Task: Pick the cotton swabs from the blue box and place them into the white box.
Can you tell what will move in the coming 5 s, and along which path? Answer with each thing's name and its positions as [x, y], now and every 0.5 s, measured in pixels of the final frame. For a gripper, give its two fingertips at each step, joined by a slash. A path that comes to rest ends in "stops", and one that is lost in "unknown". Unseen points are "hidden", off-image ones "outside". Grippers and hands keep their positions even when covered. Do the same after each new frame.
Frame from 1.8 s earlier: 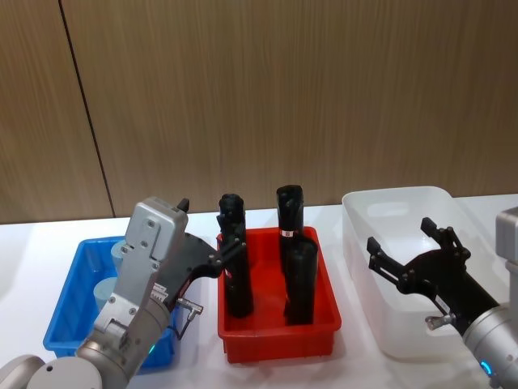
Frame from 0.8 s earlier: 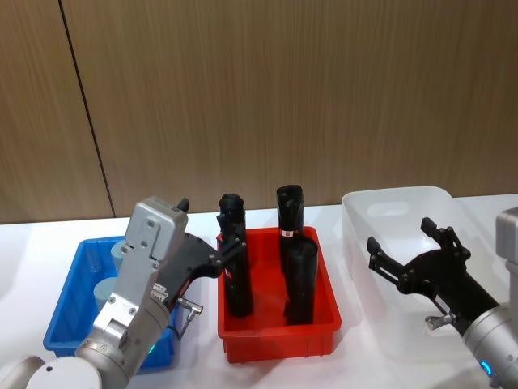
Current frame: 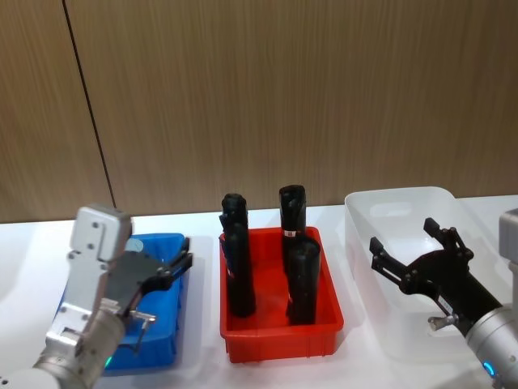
cotton swab jar with blue lid: hidden [113, 304] [113, 304] [113, 304] [115, 304] [116, 304] [115, 304] [117, 302] [124, 283] [138, 258] [166, 247]
robot's left gripper: [123, 234]/[177, 248] [78, 264]/[132, 267] [68, 283]/[120, 283] [68, 293]/[118, 291] [76, 293]/[123, 290] [87, 292]/[132, 291] [91, 295]/[136, 295] [101, 294]/[132, 295] [108, 275]/[139, 277] [121, 243]/[153, 251] [149, 231]/[179, 245]

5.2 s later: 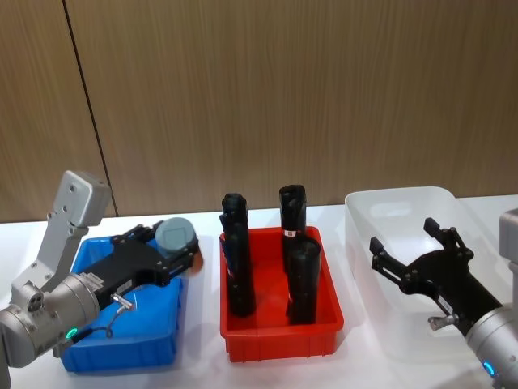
cotton swab jar with blue lid: [179, 246] [209, 259] [240, 273] [255, 280] stops
robot's left gripper: [163, 232]/[191, 248] [203, 243]/[227, 264] [235, 255]/[256, 279] [244, 258]/[263, 282] stops
robot's right gripper: [372, 239]/[424, 220] [372, 239]/[424, 220] [372, 239]/[424, 220] [372, 239]/[424, 220] [359, 247]/[409, 222] [335, 270]/[378, 235] [318, 300]/[351, 256] [299, 310]/[327, 264] [275, 312]/[302, 267] [256, 311]/[283, 267] [246, 311]/[272, 267]

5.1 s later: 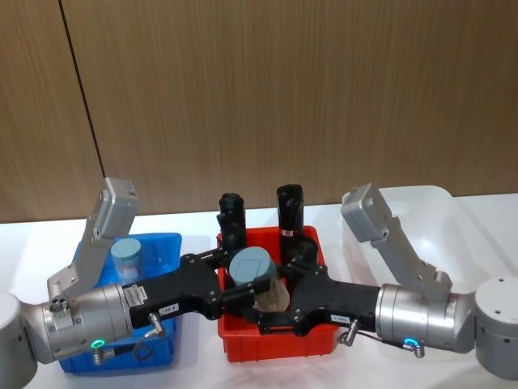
cotton swab jar with blue lid: [259, 281] [259, 285] [259, 288] [281, 281] [317, 266] [368, 236] [411, 222] [417, 251] [414, 291] stops
robot's left gripper: [247, 259]/[266, 284] [245, 255]/[269, 288] [242, 253]/[270, 291] [242, 253]/[270, 290] [242, 253]/[270, 291] [242, 253]/[270, 291] [242, 253]/[270, 291] [242, 253]/[270, 291] [242, 253]/[270, 291] [237, 248]/[271, 283] [228, 238]/[267, 271]
robot's right gripper: [245, 310]/[270, 267] [245, 302]/[262, 273] [246, 302]/[262, 273] [263, 298]/[280, 271] [304, 280]/[323, 256] [359, 243]/[380, 222] [398, 228]/[421, 209] [411, 234]/[440, 212] [409, 238]/[446, 212] [392, 241]/[432, 215] [376, 242]/[421, 218]

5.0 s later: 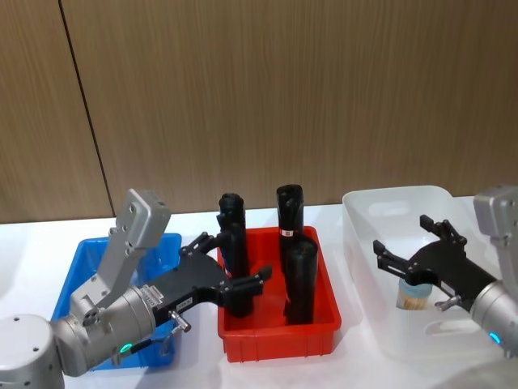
robot's left gripper: [228, 238]/[267, 271] [216, 228]/[260, 258] [201, 216]/[250, 243] [188, 207]/[240, 231] stops
robot's right gripper: [376, 242]/[421, 218] [371, 240]/[423, 220] [372, 239]/[424, 221] [372, 239]/[424, 220] [371, 240]/[423, 221] [353, 256]/[402, 234] [326, 269]/[370, 246] [300, 271]/[340, 248] [292, 269]/[331, 248] [287, 264]/[326, 244] [285, 259]/[314, 244]

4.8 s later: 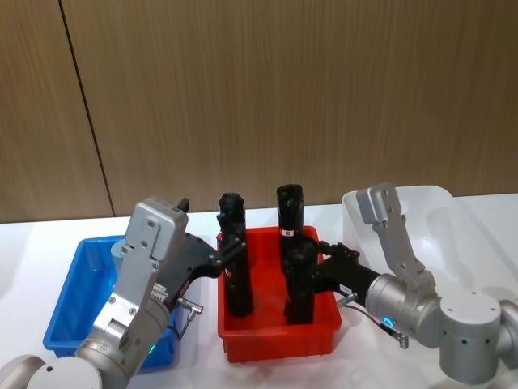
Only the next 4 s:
black garbage bag roll: [301, 280] [305, 272] [312, 257] [340, 216] [380, 189] [395, 212] [397, 246] [421, 246] [411, 260]
robot's right gripper: [284, 262]/[320, 244] [288, 254]/[308, 244] [299, 227]/[320, 218] [329, 183]/[352, 175] [375, 148]/[398, 141] [398, 155]/[422, 147] [388, 164]/[425, 152] [380, 164]/[425, 148] [378, 163]/[423, 147]

